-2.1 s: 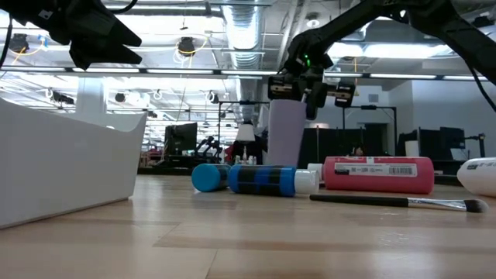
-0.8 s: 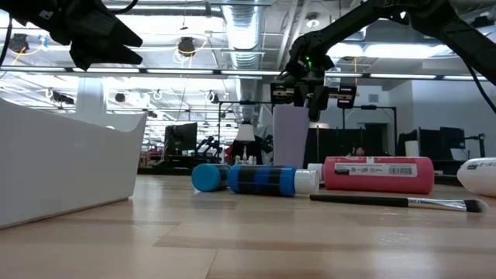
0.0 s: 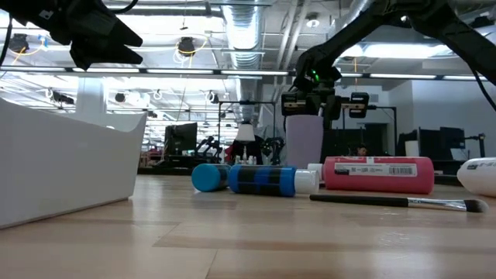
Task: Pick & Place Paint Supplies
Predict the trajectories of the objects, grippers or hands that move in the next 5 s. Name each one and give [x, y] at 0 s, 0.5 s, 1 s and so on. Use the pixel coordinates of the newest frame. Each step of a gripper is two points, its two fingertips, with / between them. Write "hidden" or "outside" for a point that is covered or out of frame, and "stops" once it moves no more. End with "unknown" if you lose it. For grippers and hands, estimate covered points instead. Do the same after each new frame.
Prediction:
robot's left gripper: [145, 61]/[145, 46] [145, 61]/[146, 46] [145, 61]/[146, 46] [145, 61]/[146, 47] [145, 61]/[146, 47] [145, 61]/[146, 47] [145, 61]/[146, 46] [146, 58]/[146, 39] [152, 57]/[153, 38] [152, 56]/[153, 36] [153, 54]/[153, 34]
robot's right gripper: [324, 126]/[324, 126] [321, 126]/[324, 126] [311, 121]/[321, 122] [306, 117]/[317, 118] [306, 117]/[317, 118] [310, 108]/[320, 110] [333, 67]/[338, 72] [357, 14]/[361, 18] [346, 43]/[347, 49] [382, 132]/[385, 134] [386, 137]/[386, 140]

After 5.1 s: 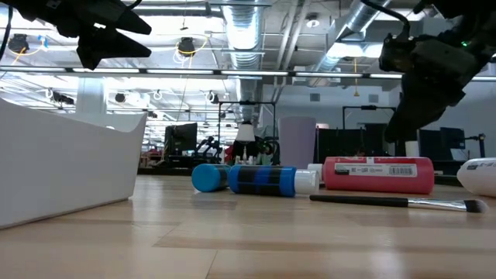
red paint bottle: [374, 175] [374, 175] [374, 175] [371, 175] [367, 174] [367, 174] [376, 175] [385, 175] [373, 134] [347, 38] hidden
robot's left gripper: [153, 54]/[154, 34] [153, 53]/[154, 33] [154, 52]/[154, 32] [154, 51]/[155, 31] [155, 49]/[155, 29] [155, 48]/[155, 28] [156, 47]/[156, 27] [156, 47]/[156, 26] [156, 46]/[156, 25] [172, 13]/outside outside
robot's right gripper: [386, 137]/[386, 140] [384, 137]/[384, 140] [396, 133]/[391, 138] [387, 157]/[385, 153] [392, 187]/[390, 179] [391, 188]/[391, 182] [409, 201]/[413, 195] [402, 197]/[407, 193] [371, 171]/[374, 173] outside/[312, 6] outside

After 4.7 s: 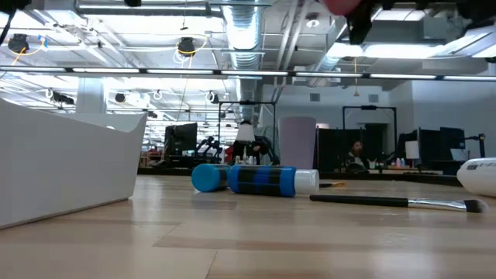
red paint bottle: [337, 0] hidden hidden hidden [234, 0] [231, 1] [232, 4] [234, 6] [242, 4] [255, 1] [230, 2]
robot's left gripper: outside outside outside outside outside outside outside outside [201, 5]/outside outside outside
robot's right gripper: outside outside outside outside outside outside/[205, 6] outside/[207, 17] outside/[208, 18] outside/[208, 19] outside outside

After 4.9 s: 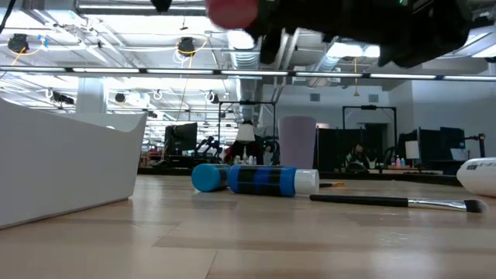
red paint bottle: [232, 2] [221, 2] [219, 4] [207, 9] [194, 15] [170, 19] [99, 16] [43, 25] [19, 44] [1, 22] [27, 53]
robot's left gripper: outside outside outside outside outside outside outside outside [52, 34]/outside outside [55, 37]/[29, 4]
robot's right gripper: outside outside outside outside outside/[192, 4] outside/[193, 5] outside/[193, 2] outside/[193, 5] outside/[192, 5] stops

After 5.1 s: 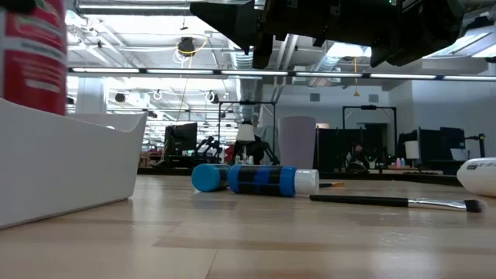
red paint bottle: [31, 58] [54, 84] [52, 97] [49, 98] [46, 98] [42, 98] stops
robot's left gripper: [64, 44]/[42, 14] [86, 75]/[77, 60] [75, 109]/[70, 100] [71, 107]/[60, 92] [58, 112]/[35, 86] [53, 69]/[28, 21] [65, 55]/[40, 5] [87, 33]/outside outside [156, 8]/outside [168, 18]/[178, 5]
robot's right gripper: outside/[192, 9] outside/[192, 11] outside/[192, 13] outside/[192, 15] outside/[191, 18] outside/[191, 22] outside/[191, 22] outside/[191, 22] outside/[191, 23] [208, 100]/[204, 118] [266, 114]/[260, 123]

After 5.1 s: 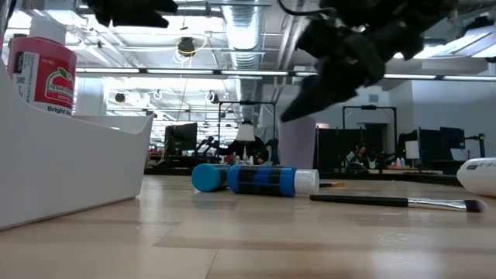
thin orange-tipped paintbrush: [291, 185] [291, 185] [291, 185] [291, 185] [290, 185] [289, 185] [293, 185] [298, 179] [291, 145] [282, 106] [278, 102]
robot's left gripper: [172, 28]/[180, 15] [180, 47]/[189, 35] [183, 46]/[192, 35] [190, 51]/[197, 39] [191, 52]/[198, 39] [192, 51]/[198, 36] [193, 49]/[198, 33] [202, 65]/[203, 50] [226, 105]/[225, 98] [236, 88]/[233, 79] [235, 91]/[233, 85]
robot's right gripper: [292, 115]/[284, 120] [339, 148]/[336, 150] [344, 153]/[337, 151] [349, 171]/[341, 166] [341, 190]/[332, 183] [343, 197]/[338, 194] [346, 197]/[346, 197] [350, 186]/[350, 186] [326, 147]/[326, 147] [318, 100]/[318, 100] [321, 111]/[321, 111]

